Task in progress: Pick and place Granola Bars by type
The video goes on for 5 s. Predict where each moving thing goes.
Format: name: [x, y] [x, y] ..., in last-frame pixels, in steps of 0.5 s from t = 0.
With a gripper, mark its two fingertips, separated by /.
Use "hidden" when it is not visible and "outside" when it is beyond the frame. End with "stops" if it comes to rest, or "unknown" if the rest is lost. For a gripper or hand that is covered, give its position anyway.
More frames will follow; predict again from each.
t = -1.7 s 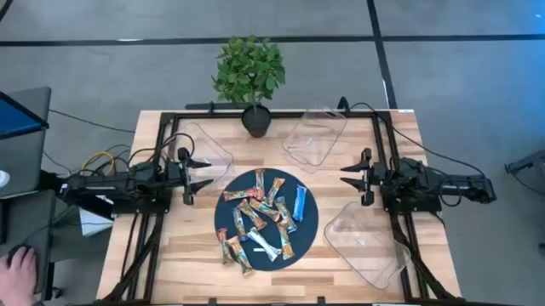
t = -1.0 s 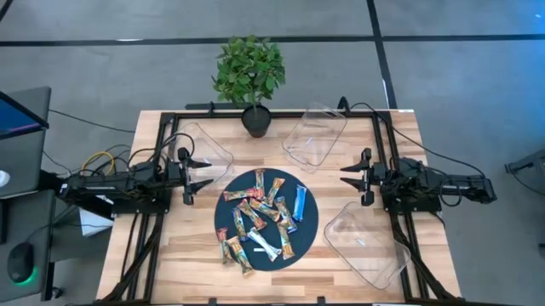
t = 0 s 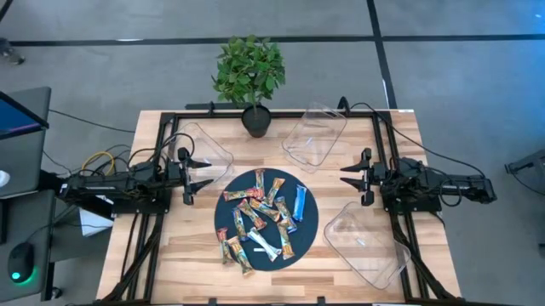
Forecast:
robot's left gripper: [212, 166]/[214, 180] [212, 166]/[214, 180] [212, 166]/[214, 180] [212, 166]/[214, 180] [212, 166]/[214, 180] [212, 166]/[212, 180] [207, 154]/[211, 165] [210, 161]/[212, 174] [196, 172]/[193, 189] [214, 177]/[208, 194] [244, 213]/[237, 229]
robot's right gripper: [340, 178]/[340, 171] [340, 178]/[340, 171] [340, 178]/[340, 171] [340, 178]/[340, 171] [340, 178]/[340, 171] [342, 175]/[341, 168] [343, 172]/[343, 165] [349, 172]/[348, 164] [324, 186]/[323, 177] [305, 174]/[305, 165] [310, 201]/[308, 192]

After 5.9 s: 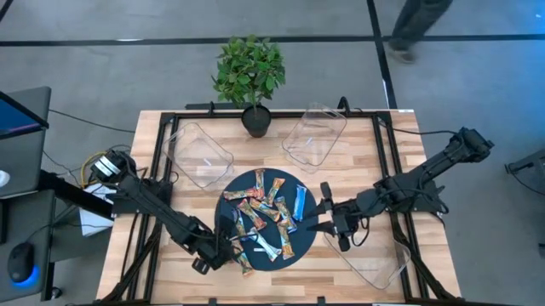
granola bar with red end and blue back: hidden [225, 246] [225, 246] [225, 246] [226, 246] hidden hidden hidden hidden hidden [192, 158]
robot's left gripper: [228, 242]/[221, 255] [228, 241]/[221, 253] [227, 239]/[222, 248] [225, 239]/[221, 246] [223, 242]/[221, 245] [232, 246]/[230, 248] [221, 194]/[220, 197] [206, 162]/[206, 165] [193, 151]/[194, 154] [195, 148]/[198, 156] [203, 151]/[206, 161]
robot's right gripper: [305, 229]/[302, 220] [306, 231]/[303, 222] [306, 231]/[303, 222] [307, 231]/[304, 222] [307, 231]/[304, 222] [307, 231]/[304, 222] [305, 232]/[301, 223] [294, 224]/[291, 216] [289, 222]/[287, 214] [289, 221]/[287, 213] [281, 222]/[280, 214]

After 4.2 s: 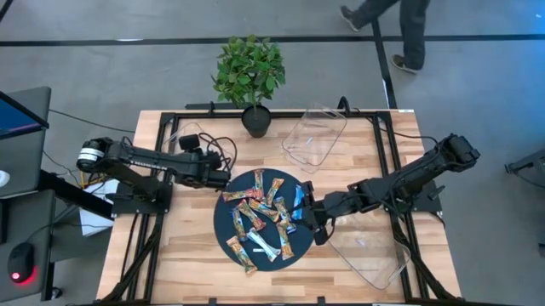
robot's left gripper: [196, 151]/[197, 155] [192, 145]/[195, 154] [215, 171]/[217, 182] [211, 200]/[215, 211] [204, 196]/[209, 206] stops
robot's right gripper: [289, 221]/[287, 213] [288, 221]/[286, 213] [272, 225]/[271, 217] [265, 233]/[266, 225] [279, 232]/[284, 226] [281, 245]/[286, 239] [279, 245]/[288, 235] [278, 247]/[286, 236] [283, 246]/[291, 237] [286, 242]/[289, 238] [276, 242]/[278, 238]

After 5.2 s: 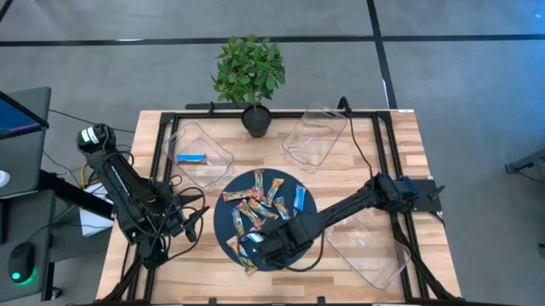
robot's left gripper: [204, 196]/[209, 206] [204, 196]/[209, 206] [207, 190]/[212, 200] [208, 186]/[214, 195] stops
robot's right gripper: [281, 239]/[283, 235] [302, 246]/[305, 241] [312, 261]/[314, 257] [289, 227]/[290, 226] [282, 221]/[282, 221] [283, 224]/[283, 223] [280, 231]/[285, 219] [285, 236]/[292, 223] [287, 233]/[291, 224] [289, 229]/[290, 228] [285, 230]/[286, 229]

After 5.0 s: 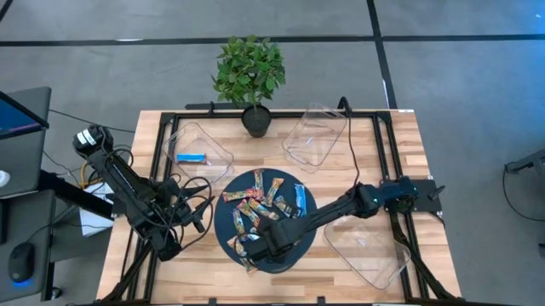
robot's left gripper: [209, 186]/[214, 196] [209, 186]/[214, 196] [209, 186]/[214, 196] [209, 186]/[214, 196] [209, 184]/[215, 194] [209, 183]/[215, 193] [209, 183]/[215, 193] [210, 179]/[217, 189] [216, 189]/[220, 199] [239, 223]/[236, 234] [244, 223]/[241, 233]
robot's right gripper: [285, 230]/[286, 229] [287, 234]/[288, 233] [292, 239]/[292, 239] [319, 231]/[319, 230] [352, 236]/[353, 236] [350, 239]/[354, 235] [333, 231]/[339, 224] [287, 215]/[291, 207] [285, 203]/[288, 196] [290, 214]/[293, 207] [281, 214]/[285, 205]

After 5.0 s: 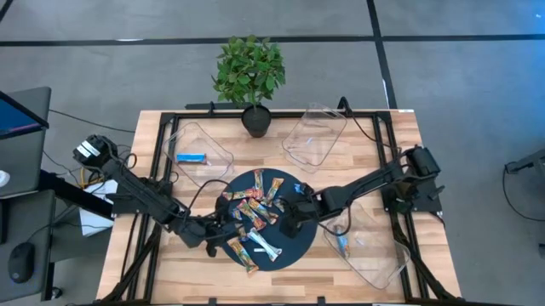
dark blue granola bar: [289, 212] hidden hidden hidden hidden hidden hidden hidden hidden [318, 139] [318, 139]
robot's left gripper: [244, 223]/[241, 233] [243, 222]/[240, 232] [243, 221]/[241, 232] [243, 221]/[241, 232] [243, 221]/[241, 232] [244, 220]/[241, 231] [243, 220]/[240, 230] [243, 220]/[240, 230] [243, 225]/[240, 235] [250, 214]/[247, 223] [253, 209]/[249, 218]
robot's right gripper: [281, 214]/[285, 205] [286, 218]/[291, 208] [289, 214]/[291, 209] [285, 213]/[286, 212] [290, 189]/[291, 187] [305, 147]/[306, 146] [308, 135]/[310, 133] [305, 139]/[313, 131] [300, 167]/[307, 157] [301, 234]/[305, 222] [308, 262]/[310, 249]

